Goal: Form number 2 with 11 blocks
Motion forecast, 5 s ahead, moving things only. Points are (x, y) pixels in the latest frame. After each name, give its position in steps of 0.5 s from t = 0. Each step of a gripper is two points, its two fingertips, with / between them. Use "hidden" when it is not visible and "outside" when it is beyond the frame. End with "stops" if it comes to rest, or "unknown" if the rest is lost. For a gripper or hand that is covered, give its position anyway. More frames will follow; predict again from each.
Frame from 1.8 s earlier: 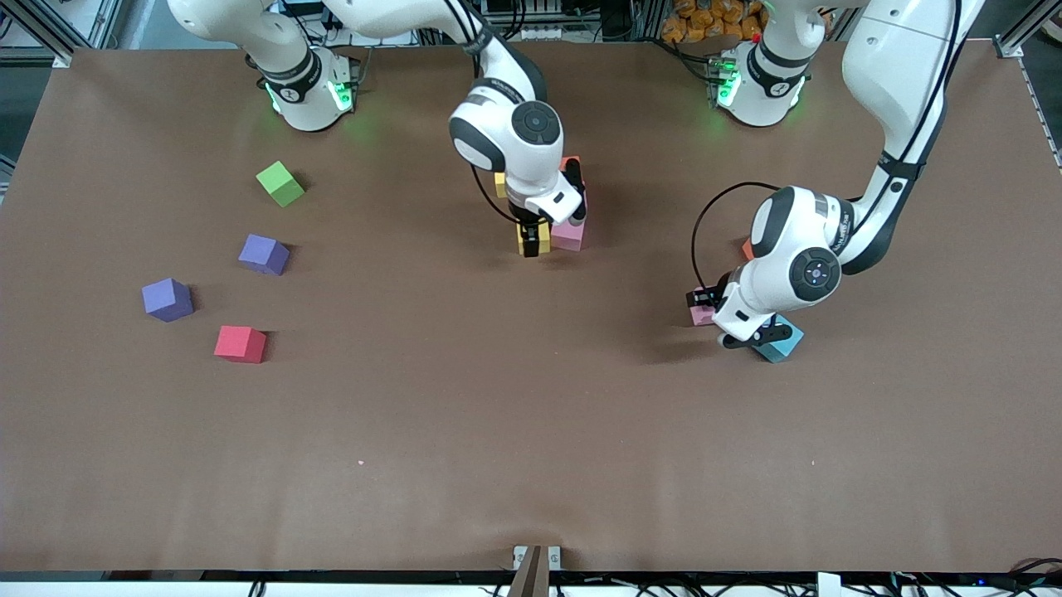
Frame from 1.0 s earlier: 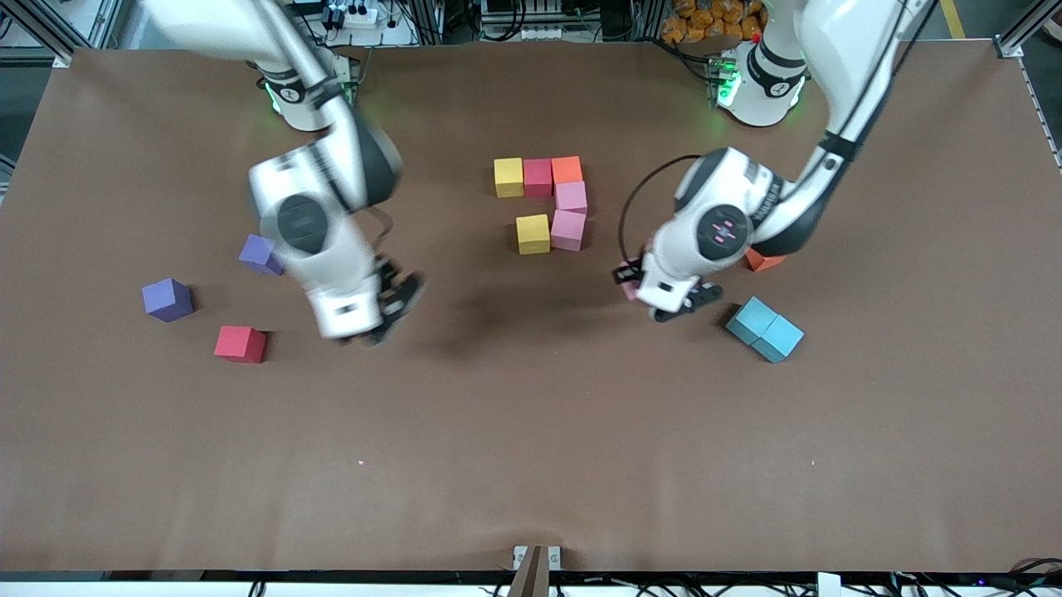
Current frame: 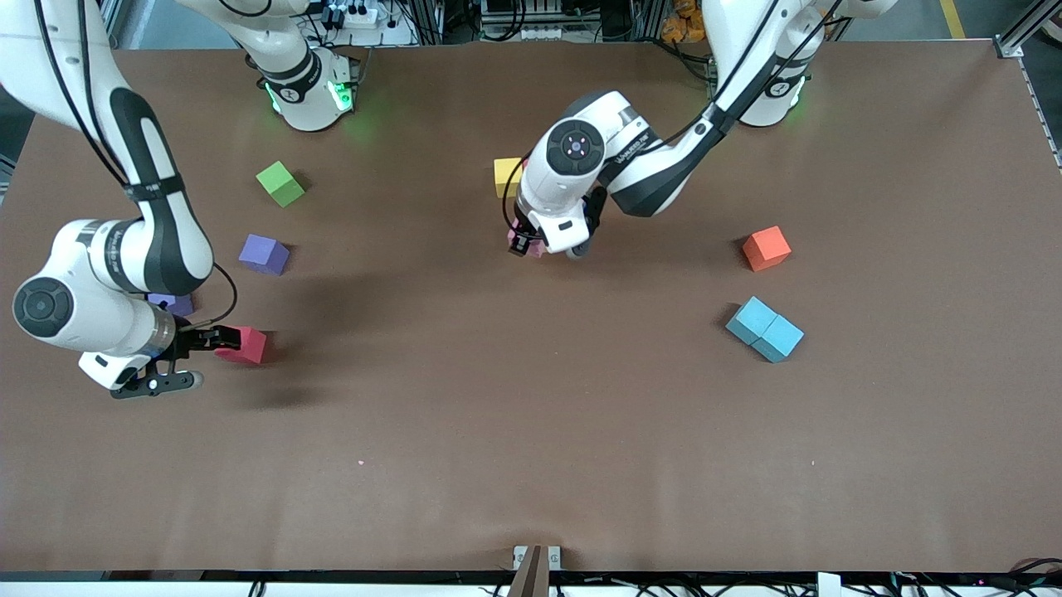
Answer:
pink block: (524, 240) (492, 228) (486, 229) (496, 239) (497, 238) (496, 236) (502, 234) (506, 234) stops
red block: (241, 343) (241, 343) (242, 343) (245, 343) (242, 343) (242, 343) (248, 343) (265, 341) (283, 339) (315, 334) (342, 330)
robot's left gripper: (517, 244)/(528, 217) (480, 235)/(481, 206) (480, 240)/(475, 214) (490, 249)/(489, 224) (491, 246)/(491, 222) (490, 244)/(490, 221) (494, 243)/(495, 220) (500, 240)/(501, 216) (505, 242)/(505, 218) (505, 242)/(505, 219) (505, 250)/(505, 227)
robot's right gripper: (188, 353)/(236, 345) (205, 352)/(247, 351) (222, 354)/(262, 354) (229, 355)/(268, 355) (219, 352)/(260, 352) (217, 346)/(258, 350) (230, 347)/(258, 350) (237, 344)/(262, 345) (264, 345)/(290, 344) (299, 340)/(325, 337) (331, 336)/(357, 331)

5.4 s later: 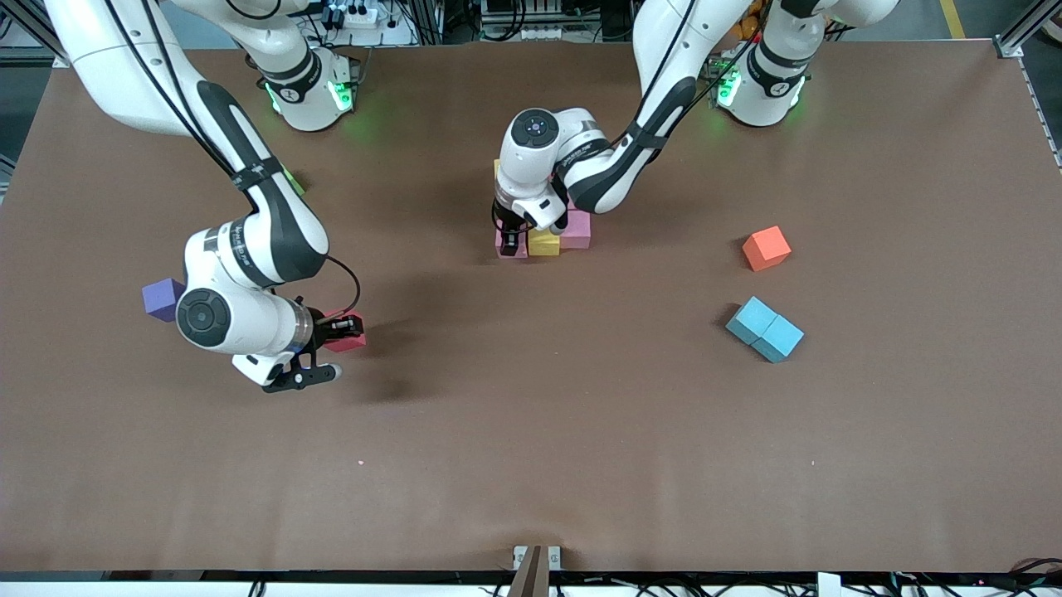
red block: (343, 332) (351, 332) (368, 328) (403, 318) (460, 304) (499, 292) (509, 285) (517, 278) stops
robot's left gripper: (505, 251)/(505, 226) (494, 255)/(496, 219) (480, 237)/(486, 200) (525, 275)/(542, 239) (589, 322)/(622, 292) (691, 332)/(738, 318) (715, 334)/(759, 324) (727, 332)/(767, 316) (739, 332)/(775, 307) (738, 333)/(768, 301) (734, 330)/(754, 309)
robot's right gripper: (330, 337)/(356, 332) (338, 336)/(364, 330) (352, 334)/(378, 327) (379, 325)/(406, 321) (449, 300)/(475, 296) (482, 292)/(507, 289) (495, 281)/(520, 280) (498, 279)/(523, 278) stops

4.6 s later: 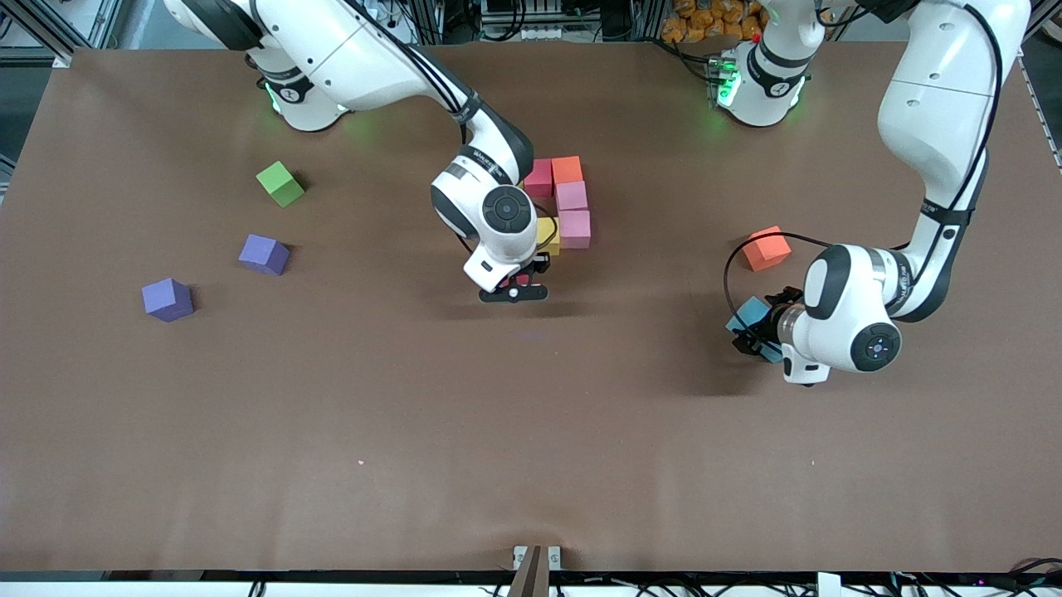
light blue block: (750, 320) (743, 326) (710, 337) (670, 338) (645, 338) hidden hidden (549, 313) (538, 310) (529, 306) (526, 304)
robot's left gripper: (738, 332)/(767, 301) (732, 331)/(753, 311) (703, 346)/(725, 328) (646, 341)/(672, 329) (630, 335)/(659, 331) (604, 325)/(633, 323) (570, 319)/(598, 320) (532, 307)/(560, 308) (520, 300)/(548, 301) (512, 297)/(539, 297) (508, 292)/(535, 291)
robot's right gripper: (502, 275)/(526, 274) (502, 275)/(526, 273) (502, 274)/(526, 272) (502, 272)/(526, 270) (491, 271)/(531, 267) (476, 278)/(522, 276) (364, 299)/(412, 311) (242, 319)/(290, 326) (163, 309)/(210, 298) (148, 315)/(190, 293) (131, 306)/(170, 284)

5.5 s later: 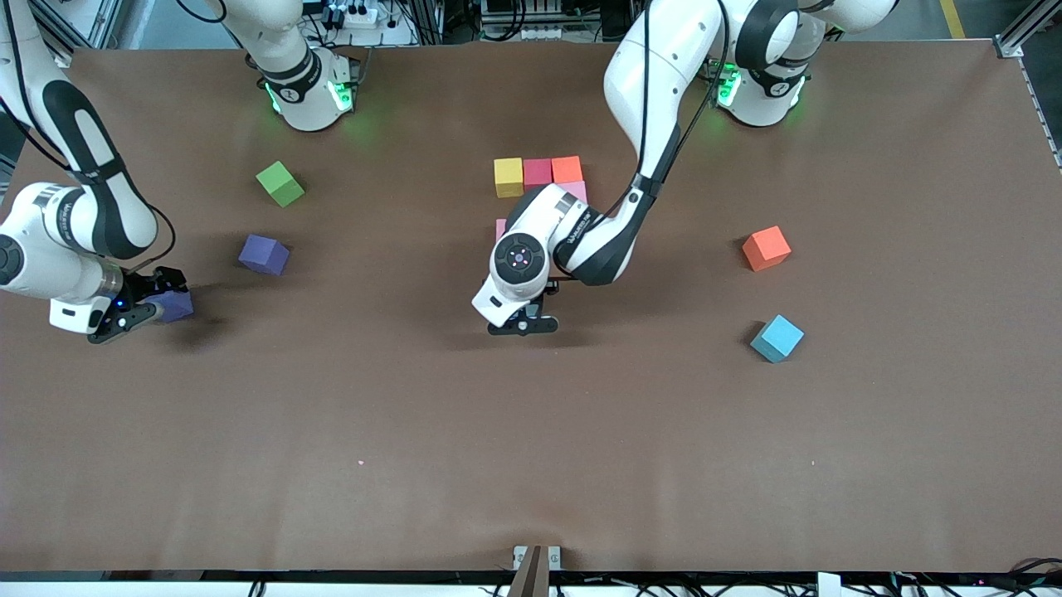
purple block: (168, 302) (169, 302) (170, 313) (183, 328) (223, 345) (358, 338) (487, 312) (529, 299) (555, 291) (551, 296) (546, 300)
robot's left gripper: (507, 293)/(534, 291) (506, 293)/(532, 291) (503, 293)/(530, 292) (489, 296)/(532, 295) (521, 311)/(571, 307) (644, 339)/(697, 333) (730, 349)/(782, 341) (801, 344)/(850, 357) (775, 333)/(819, 353) (766, 324)/(808, 344) (764, 324)/(806, 343)
robot's right gripper: (144, 309)/(182, 288) (149, 307)/(184, 290) (153, 309)/(176, 298) (166, 329)/(190, 315) (204, 348)/(226, 329) (330, 354)/(346, 328) (464, 320)/(472, 293) (537, 293)/(540, 267) (551, 303)/(553, 278) (547, 307)/(548, 283) (541, 311)/(542, 287)

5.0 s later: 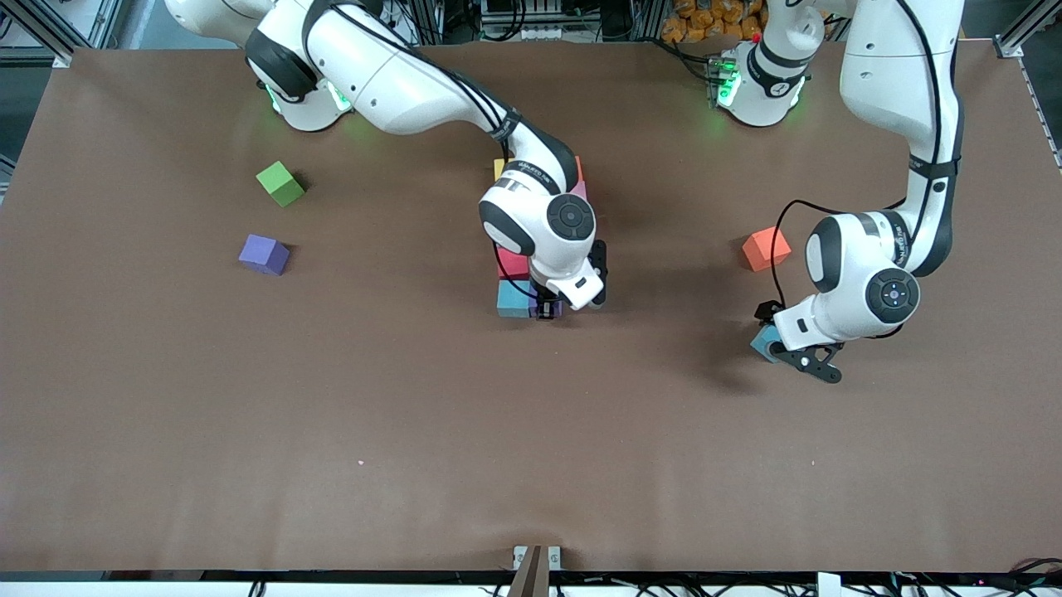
light blue block: (775, 340) (768, 341) (762, 342) (755, 343) (700, 329) (652, 322) (609, 318) (594, 316) (591, 305) (586, 304) (581, 303)
robot's left gripper: (764, 324)/(805, 343) (759, 328)/(798, 346) (755, 334)/(779, 347) (743, 339)/(765, 355) (690, 324)/(707, 345) (649, 307)/(660, 330) (609, 305)/(615, 330) (596, 302)/(601, 326) (589, 289)/(595, 313) (582, 286)/(587, 309) (578, 291)/(583, 314)
robot's right gripper: (541, 311)/(542, 287) (541, 315)/(543, 283) (552, 314)/(554, 273) (531, 318)/(540, 273) (392, 395)/(428, 354) (235, 406)/(288, 373) (189, 338)/(253, 319) (98, 272)/(165, 263) (63, 255)/(134, 250) (54, 256)/(122, 253) (61, 251)/(129, 248)

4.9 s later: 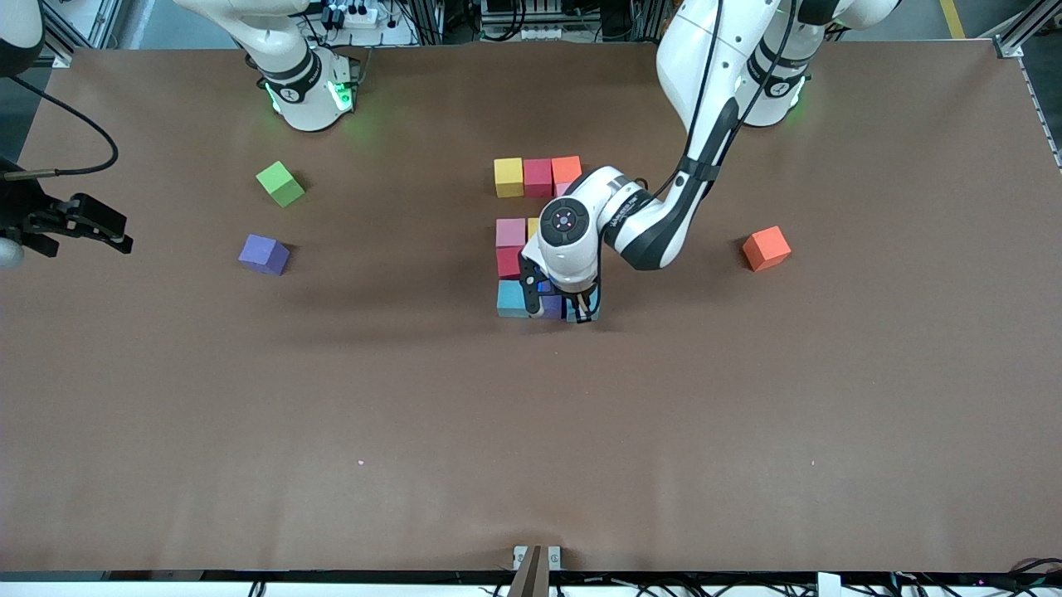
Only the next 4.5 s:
robot's left gripper: (578, 291)/(583, 314) (576, 291)/(581, 314) (573, 288)/(578, 311) (566, 281)/(579, 319) (568, 265)/(587, 305) (659, 256)/(699, 296) (780, 274)/(848, 296) (847, 268)/(920, 266) (874, 259)/(945, 258) (889, 226)/(959, 223)

